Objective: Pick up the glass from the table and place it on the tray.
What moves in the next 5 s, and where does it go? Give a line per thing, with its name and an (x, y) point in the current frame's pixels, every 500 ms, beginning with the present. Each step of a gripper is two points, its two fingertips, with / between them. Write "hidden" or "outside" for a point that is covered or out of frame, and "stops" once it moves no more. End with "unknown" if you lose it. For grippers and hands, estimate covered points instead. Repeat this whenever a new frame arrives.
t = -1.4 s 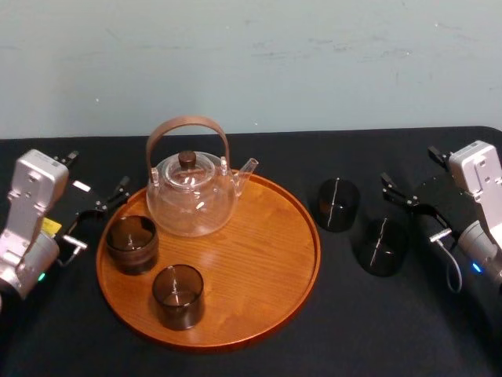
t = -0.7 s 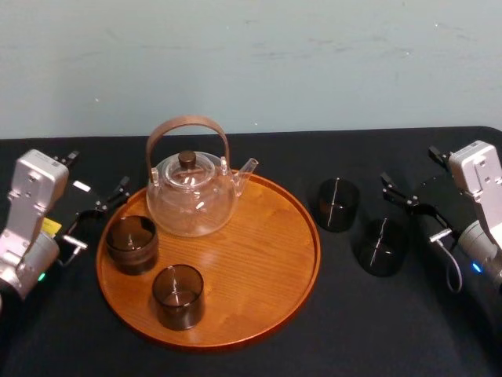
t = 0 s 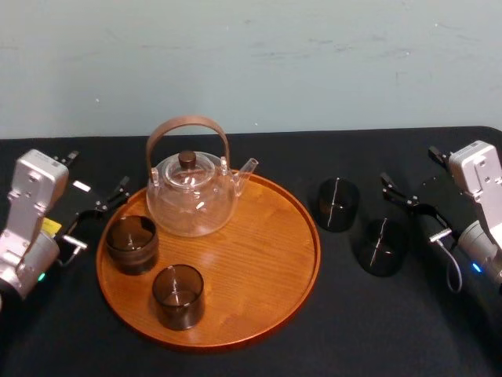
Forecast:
robot's right gripper: (386, 173)/(431, 150) (386, 173)/(431, 150) (384, 174)/(428, 151) (367, 186)/(410, 161) (355, 209)/(395, 183) (350, 221)/(389, 196) (349, 236)/(387, 210) (358, 241)/(396, 216) (368, 242)/(408, 218) (377, 248)/(417, 226) (374, 254)/(413, 233)

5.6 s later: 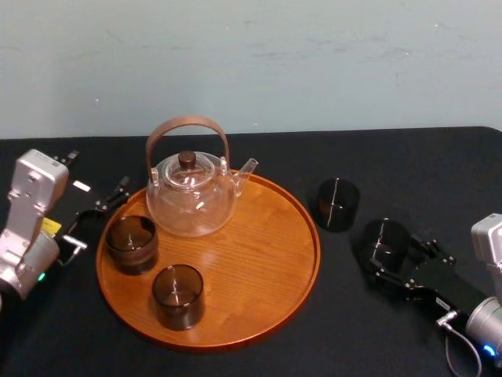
smoky glass cup: (384, 247) (384, 247) (384, 247) (381, 244) (380, 243) (380, 240) (369, 235) (342, 230) (300, 234) (267, 247) (256, 256)
robot's right gripper: (373, 258)/(411, 238) (367, 255)/(404, 236) (360, 253)/(395, 234) (356, 251)/(391, 232) (358, 250)/(390, 233) (358, 249)/(390, 231) (353, 241)/(386, 221) (320, 240)/(351, 216) (278, 247)/(306, 220) (245, 259)/(272, 230) (230, 271)/(256, 241)

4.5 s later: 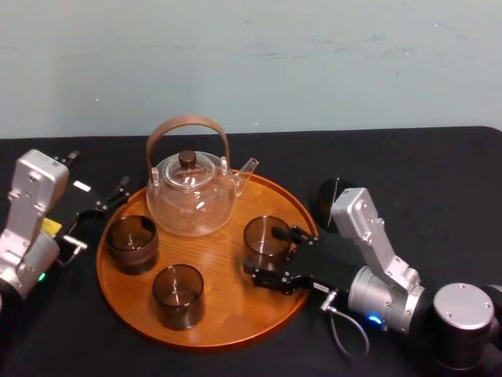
smoky glass cup: (267, 247) (256, 256) (245, 265) (239, 271) stops
robot's right gripper: (245, 259)/(272, 230) (230, 271)/(256, 241) (220, 280)/(246, 250) (219, 285)/(245, 255) (219, 285)/(245, 255) (220, 286)/(248, 253) (226, 280)/(255, 244) (247, 274)/(277, 236) (289, 266)/(322, 231) (319, 258)/(354, 227) (354, 241)/(390, 218)

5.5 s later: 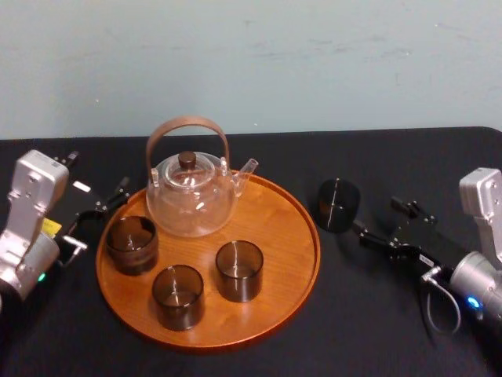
smoky glass cup: (338, 205) (338, 205) (338, 205) (338, 205) (338, 205) (338, 205) (339, 204) (337, 199) (317, 198) (291, 198) (274, 202)
robot's right gripper: (356, 220)/(392, 200) (343, 209)/(377, 189) (329, 207)/(362, 186) (322, 204)/(354, 182) (321, 203)/(353, 182) (322, 202)/(351, 183) (322, 202)/(351, 183) (323, 198)/(352, 177) (303, 200)/(331, 174) (274, 200)/(300, 172) (257, 204)/(282, 176)

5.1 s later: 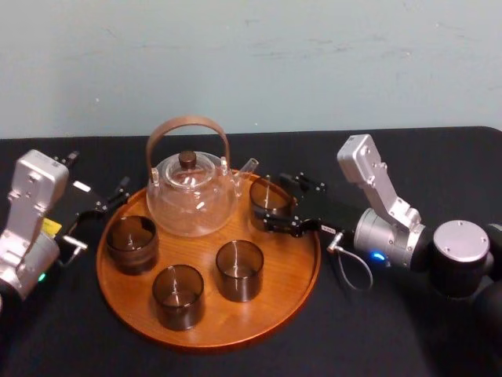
smoky glass cup: (271, 203) (267, 212) stops
robot's right gripper: (256, 206)/(280, 177) (252, 216)/(276, 189) (252, 217)/(277, 188) (253, 216)/(280, 185) (266, 202)/(294, 170) (312, 194)/(344, 166) (353, 191)/(388, 167) (370, 188)/(407, 166) stops

